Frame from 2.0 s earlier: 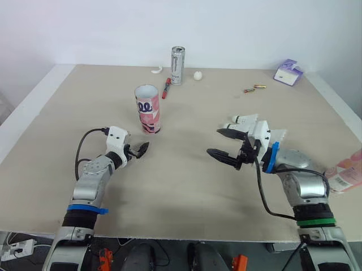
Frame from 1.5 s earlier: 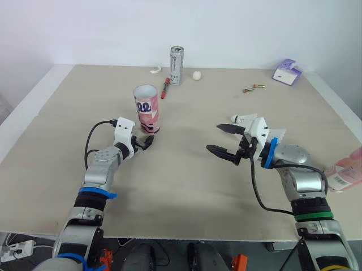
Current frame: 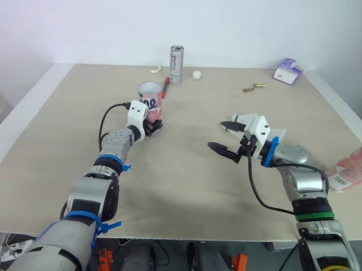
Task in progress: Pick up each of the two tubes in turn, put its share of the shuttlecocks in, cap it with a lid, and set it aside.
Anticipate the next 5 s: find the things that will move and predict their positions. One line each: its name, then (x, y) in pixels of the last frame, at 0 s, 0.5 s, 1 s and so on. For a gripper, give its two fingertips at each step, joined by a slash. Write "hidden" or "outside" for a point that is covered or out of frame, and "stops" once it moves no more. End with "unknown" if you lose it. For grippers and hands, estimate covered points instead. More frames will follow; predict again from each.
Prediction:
pink patterned tube: (151, 107) (156, 116) (179, 146) (187, 162) (189, 166) stops
white shuttlecock: (235, 130) (235, 130) (235, 130) (235, 130) (235, 130) (235, 130) (235, 130) (235, 130) (235, 130) (229, 127) (227, 126)
left gripper: (144, 117)/(162, 121) (149, 125)/(165, 132) (173, 148)/(178, 165) (178, 164)/(182, 183) (179, 168)/(183, 187) stops
right gripper: (219, 123)/(207, 144) (218, 129)/(207, 151) (214, 147)/(206, 175) (216, 159)/(209, 187) (234, 140)/(220, 157) (243, 133)/(225, 144) (248, 131)/(229, 139) (253, 129)/(233, 134) (244, 129)/(226, 134) (232, 127)/(223, 131) (227, 128)/(223, 130)

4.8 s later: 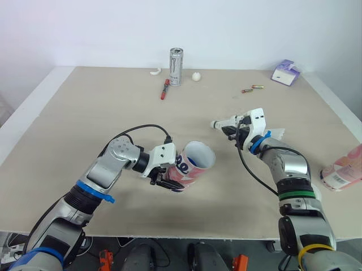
white shuttlecock: (226, 125) (228, 127) (222, 124) (210, 140) (198, 155) (191, 164) stops
white shuttlecock: (271, 135) (271, 135) (271, 135) (271, 135) (271, 135) (271, 135) (271, 135) (271, 135) (273, 134) (266, 132) (244, 127)
right gripper: (225, 126)/(222, 129) (229, 130)/(226, 132) (236, 133)/(228, 138) (259, 130)/(244, 135) (281, 128)/(261, 133) (292, 128)/(269, 132) (286, 131)/(266, 135) (277, 133)/(261, 137) (269, 134)/(258, 137) (259, 135)/(255, 138) (240, 135)/(234, 139)

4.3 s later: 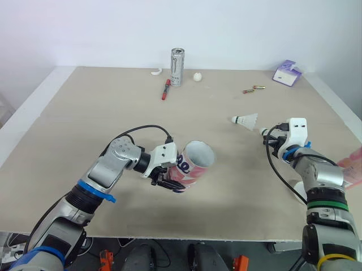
white shuttlecock: (274, 134) (252, 129) (231, 133) (212, 148) (198, 158) (194, 161) stops
white shuttlecock: (245, 121) hidden hidden (245, 121) (245, 121) (245, 121) (245, 121) (245, 121) (245, 121) (244, 120) (242, 109)
right gripper: (267, 135)/(264, 137) (248, 135)/(243, 138) (232, 141)/(224, 146) (217, 146)/(213, 160) (219, 127)/(214, 150) (242, 108)/(225, 128) (246, 113)/(229, 126) (250, 119)/(232, 125) (245, 122)/(236, 125) (241, 123)/(237, 125) (239, 114)/(236, 116)

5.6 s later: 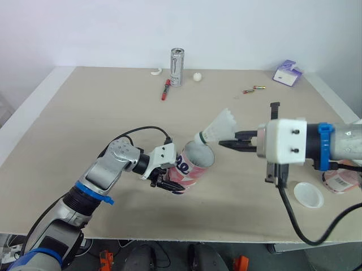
pink patterned tube: (190, 167) (191, 167) (192, 167) (192, 167) (193, 166) (193, 166) (193, 163) (192, 158) (191, 155) (193, 157) (195, 161)
white shuttlecock: (217, 129) (218, 137) (211, 144) (202, 153) (200, 158) (201, 158) hidden hidden (194, 144) (194, 147) (195, 151)
left gripper: (181, 169)/(185, 189) (181, 169)/(185, 189) (181, 169)/(185, 189) (181, 169)/(184, 189) (182, 168)/(184, 188) (182, 167)/(184, 186) (183, 165)/(186, 183) (185, 160)/(189, 179) (188, 157)/(193, 175) (192, 160)/(198, 177) (193, 163)/(200, 181)
right gripper: (225, 138)/(218, 143) (227, 143)/(220, 151) (220, 148)/(214, 157) (209, 132)/(210, 162) (206, 136)/(208, 160) (200, 155)/(201, 159) (199, 154)/(199, 157) (217, 142)/(217, 146) (234, 136)/(234, 140) (254, 151)/(253, 157) (276, 164)/(273, 173)

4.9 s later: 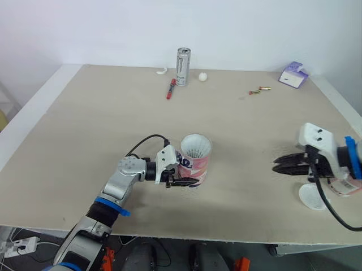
round white plastic lid: (313, 197) (314, 198) (314, 198) (314, 198) (313, 196) (293, 175) (247, 136) (207, 135) (204, 140) (200, 145) (197, 148)
right gripper: (273, 161)/(271, 169) (287, 175)/(280, 188) (300, 189)/(289, 206) (307, 196)/(295, 211) (305, 201)/(298, 208) (289, 184)/(286, 187) (248, 148)/(248, 152) (213, 149)/(215, 153) (208, 151)/(212, 157) (202, 152)/(208, 161) (198, 150)/(204, 159)

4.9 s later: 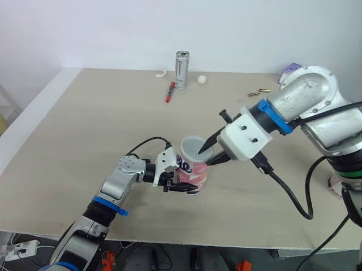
right gripper: (198, 154)/(206, 164) (196, 133)/(197, 138) (190, 138)/(190, 142) (189, 144)/(189, 148) (191, 146)/(191, 150) (189, 147)/(189, 151) (184, 147)/(184, 151) (182, 148)/(182, 152) (183, 151)/(183, 154) (204, 149)/(204, 153) (235, 148)/(234, 151)

